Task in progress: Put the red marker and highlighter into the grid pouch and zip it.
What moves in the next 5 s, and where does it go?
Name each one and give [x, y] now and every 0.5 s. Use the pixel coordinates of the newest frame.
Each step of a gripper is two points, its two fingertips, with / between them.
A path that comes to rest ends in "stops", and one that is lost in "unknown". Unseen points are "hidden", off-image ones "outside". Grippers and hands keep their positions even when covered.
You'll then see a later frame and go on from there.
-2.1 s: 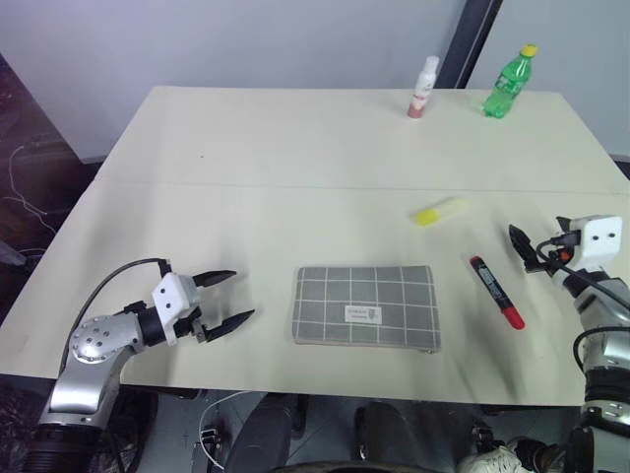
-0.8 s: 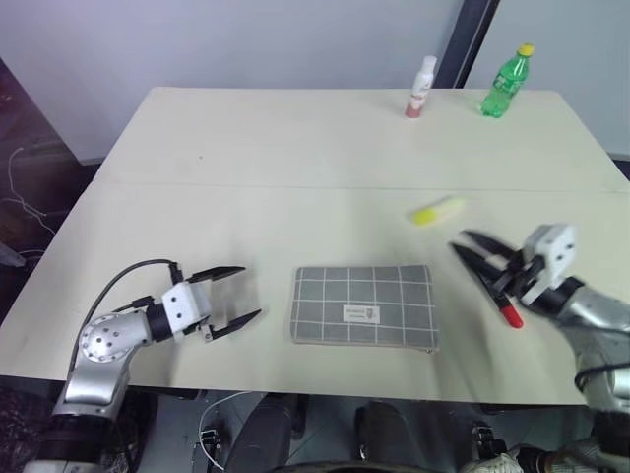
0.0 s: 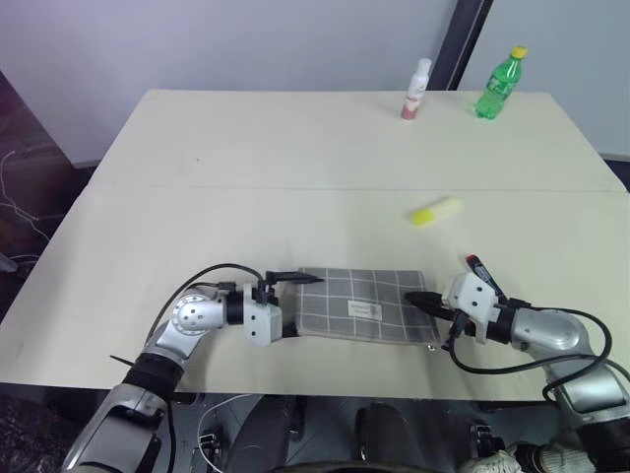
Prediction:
gray grid pouch: [366, 305] [362, 304] [345, 250] [345, 240] [345, 240] [349, 251] [358, 249] [356, 243] [352, 236] stops
red and black marker: [495, 291] [495, 291] [495, 291] [495, 291] [495, 291] [495, 291] hidden hidden hidden [495, 291] [481, 283]
left gripper: [324, 280]/[315, 326] [331, 305]/[328, 308] [299, 259]/[301, 267] [308, 253]/[307, 263] [310, 251]/[309, 260] [320, 257]/[317, 267] [330, 261]/[325, 272] [327, 255]/[323, 266] [320, 248]/[317, 258] stops
right gripper: [405, 297]/[407, 294] [405, 298]/[407, 295] [435, 262]/[464, 232] [390, 265]/[419, 250] [388, 249]/[393, 247] [357, 282]/[359, 277] [337, 289]/[336, 280] [360, 290]/[371, 264] [407, 271]/[437, 237] [452, 259]/[494, 241] [462, 278]/[495, 268]

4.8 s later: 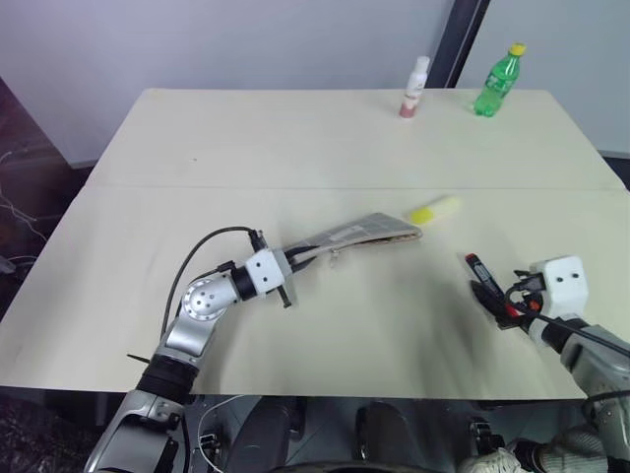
gray grid pouch: [351, 235] [353, 234] [356, 234] [358, 236] [358, 240] [358, 244] [356, 243] [364, 243] [352, 239] [323, 224] [306, 217]
red and black marker: [495, 291] [461, 272] [443, 266] [431, 266] [406, 263] [381, 260] [371, 253] [369, 242] [362, 243] [333, 227] [316, 219]
left gripper: [320, 246]/[318, 256] [321, 245]/[319, 255] [323, 245]/[321, 255] [325, 247]/[322, 257] [327, 251]/[323, 261] [329, 254]/[325, 265] [328, 254]/[323, 265] [332, 253]/[328, 263] [319, 248]/[316, 258] [292, 237]/[291, 246] [278, 232]/[279, 241]
right gripper: [471, 281]/[514, 271] [449, 275]/[467, 263] [436, 272]/[444, 260] [423, 271]/[428, 261] [397, 267]/[398, 259] [370, 263]/[368, 257] [362, 264]/[362, 251] [373, 275]/[385, 229] [395, 243]/[428, 198] [397, 214]/[437, 195] [409, 198]/[437, 196]

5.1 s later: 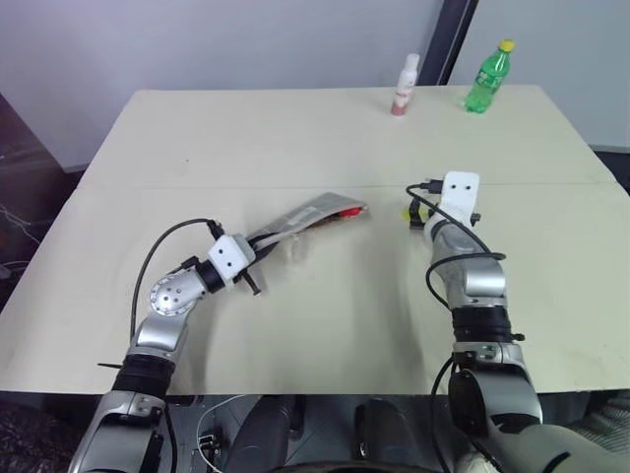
gray grid pouch: [307, 218] [316, 220] [322, 221] [325, 221] [333, 223] [337, 225] [342, 225] [348, 222] [348, 225] [356, 231] [363, 238]
red and black marker: [317, 220] [326, 222] [331, 222] [335, 220] [342, 225] [345, 227] [352, 225] [352, 217] [354, 220] [364, 227] [374, 235]
yellow highlighter: [429, 207] [424, 197] [418, 184] [417, 156] [402, 226] [398, 225] [401, 234] [358, 231] [351, 231] [357, 235] [362, 239]
left gripper: [279, 233]/[280, 241] [286, 235]/[286, 244] [291, 234]/[291, 244] [292, 231]/[293, 239] [299, 233]/[300, 241] [303, 232]/[304, 240] [305, 230]/[305, 238] [317, 239]/[316, 248] [314, 236]/[312, 245] [321, 238]/[318, 248] [328, 240]/[325, 250]
right gripper: [414, 199]/[434, 198] [407, 198]/[427, 198] [409, 199]/[426, 194] [417, 182]/[436, 171] [414, 242]/[422, 227] [412, 238]/[419, 223] [420, 244]/[423, 228] [382, 240]/[379, 222] [376, 238]/[371, 221] [381, 264]/[389, 233] [387, 289]/[407, 245]

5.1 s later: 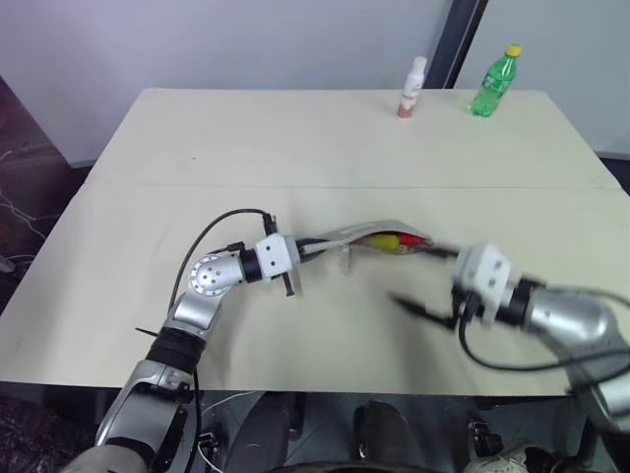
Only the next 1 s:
right gripper: [388, 294]/[411, 247] [339, 267]/[368, 250] [332, 260]/[337, 257]

